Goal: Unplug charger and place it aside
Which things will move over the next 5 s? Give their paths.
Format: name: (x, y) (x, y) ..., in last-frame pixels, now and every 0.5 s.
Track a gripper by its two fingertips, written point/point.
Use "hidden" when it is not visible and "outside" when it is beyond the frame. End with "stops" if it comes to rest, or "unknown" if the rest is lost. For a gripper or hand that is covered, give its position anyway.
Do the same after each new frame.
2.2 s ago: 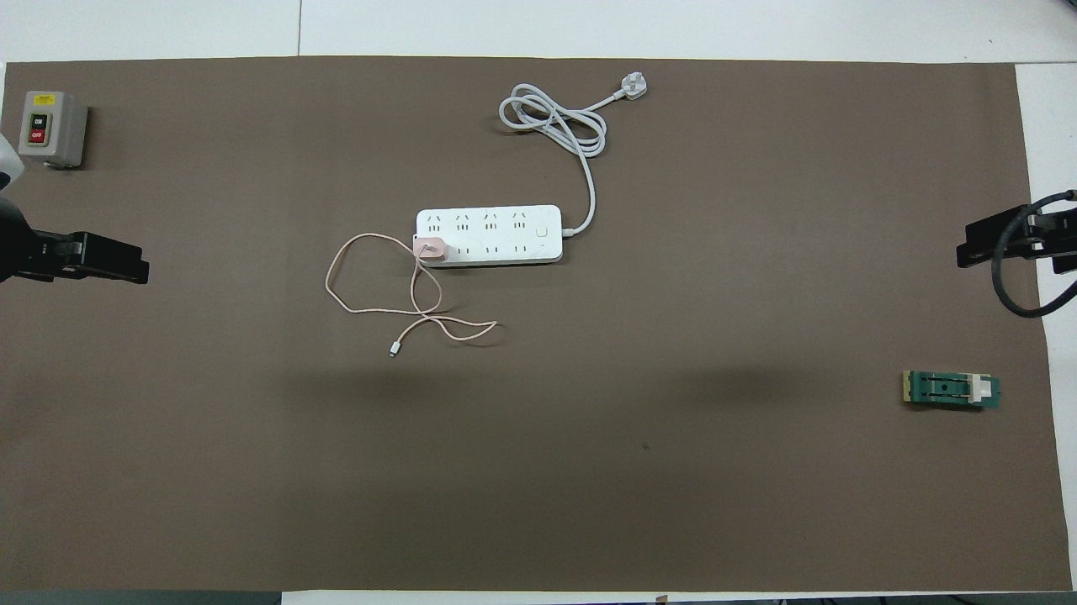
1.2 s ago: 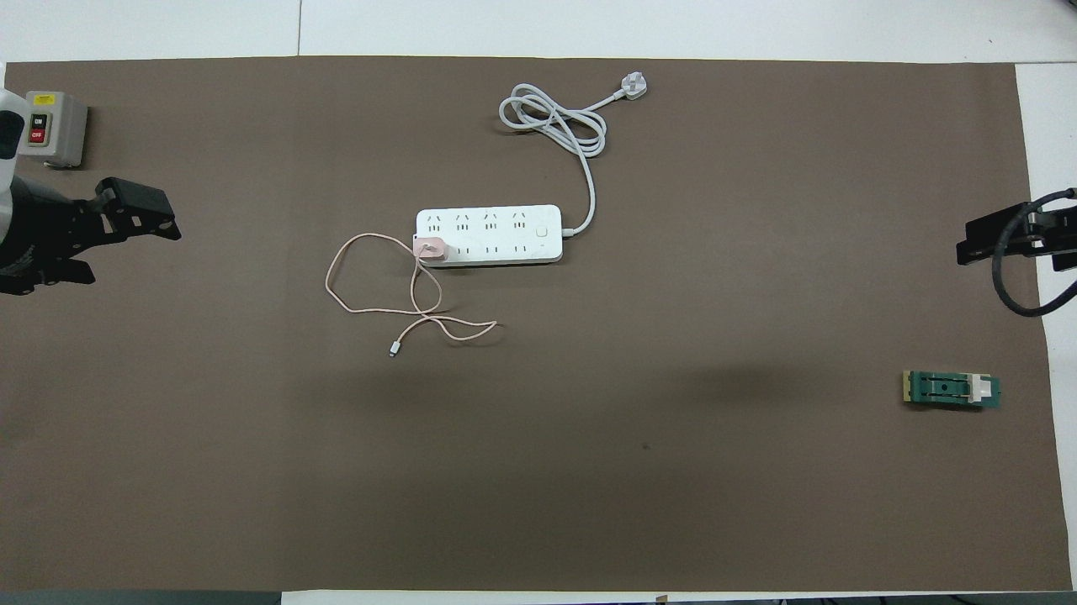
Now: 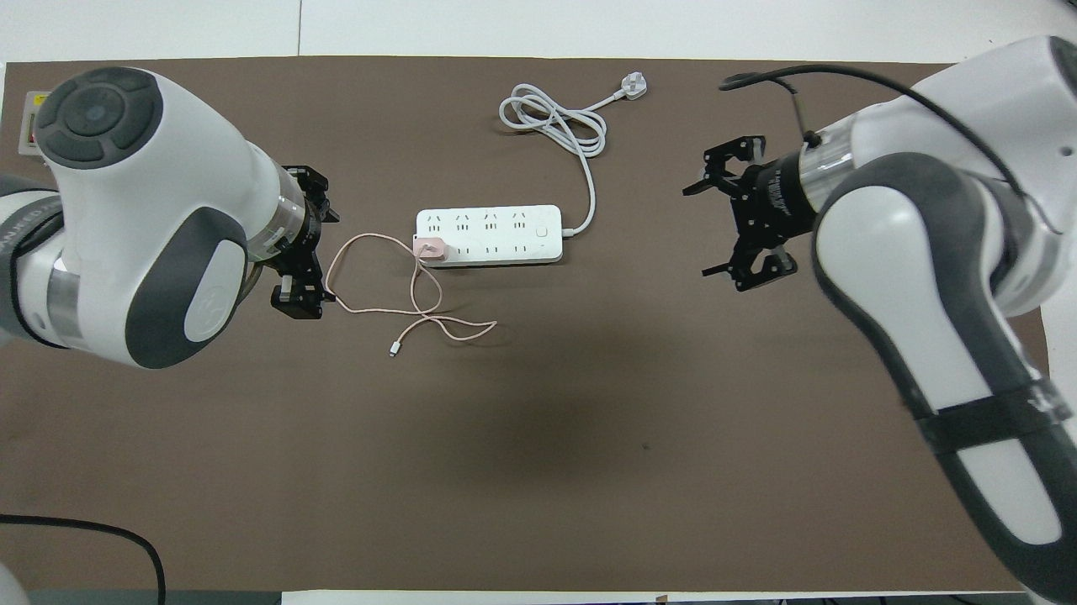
robot's left gripper: (328, 220)/(325, 293) (376, 203)/(379, 271) (410, 204)/(414, 266) (418, 213)/(422, 273) (416, 215)/(421, 274) (425, 225)/(431, 283) (425, 227)/(430, 283) (425, 230)/(430, 285) (425, 231)/(430, 284) (427, 239)/(429, 263) (427, 240)/(429, 260)
robot's right gripper: (707, 268)/(688, 196) (603, 265)/(600, 199) (558, 281)/(557, 222) (559, 265)/(551, 206) (548, 266)/(538, 209) (551, 259)/(542, 202) (557, 258)/(550, 202) (543, 260)/(535, 204) stops

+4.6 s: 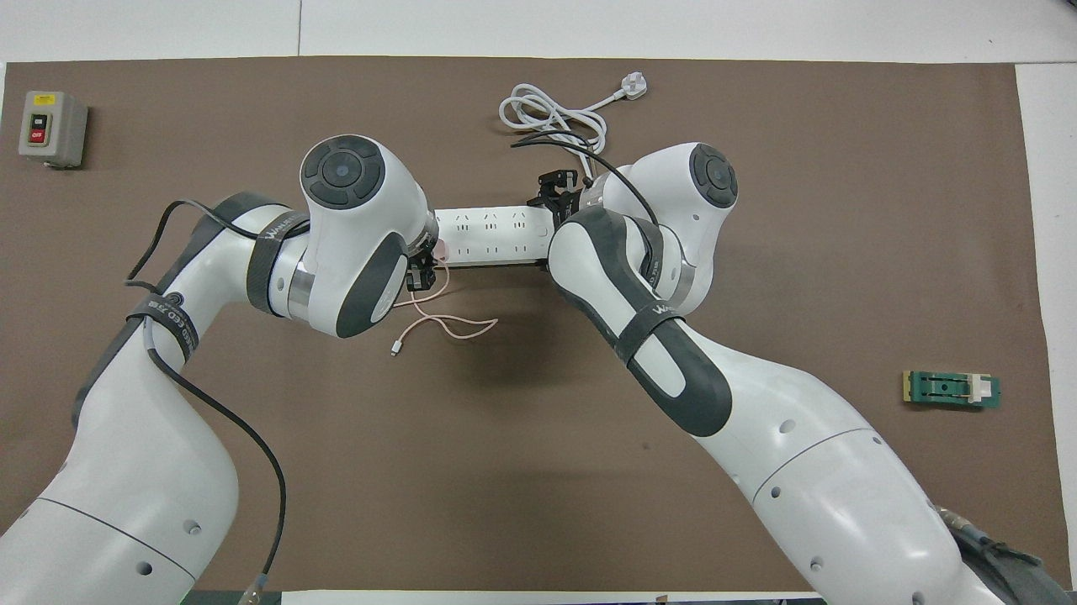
pink charger with cable: (433, 249) (418, 251) (403, 253) (370, 251) (254, 275) (161, 315) (116, 371) (127, 397) (166, 392) (199, 377) (213, 376)
robot's left gripper: (427, 240)/(429, 260) (427, 240)/(429, 260) (419, 241)/(418, 262) (370, 239)/(363, 264) (266, 244)/(245, 264) (175, 311)/(146, 321) (140, 361)/(112, 365) (118, 391)/(95, 394) (175, 387)/(154, 389) (207, 368)/(188, 369) (221, 367)/(205, 368)
robot's right gripper: (541, 259)/(533, 206) (541, 259)/(533, 205) (541, 259)/(533, 206) (542, 259)/(533, 205) (546, 257)/(537, 201) (597, 227)/(585, 163) (710, 234)/(693, 161) (831, 259)/(781, 199) (938, 268)/(862, 242) (1004, 267)/(921, 256) (1025, 261)/(939, 250)

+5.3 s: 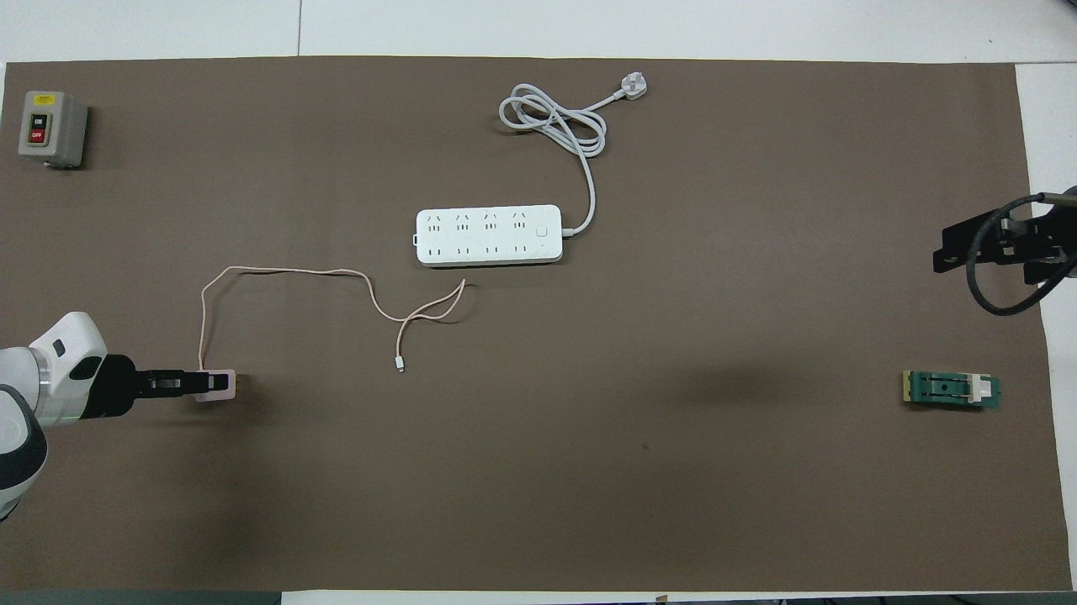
robot's left gripper: (221, 379)/(207, 380) (219, 382)/(181, 384) (180, 374)/(138, 371) (122, 366)/(68, 364) (73, 338)/(3, 346) (53, 322)/outside (45, 319)/outside (40, 291)/outside (65, 281)/outside (77, 285)/outside (92, 294)/outside

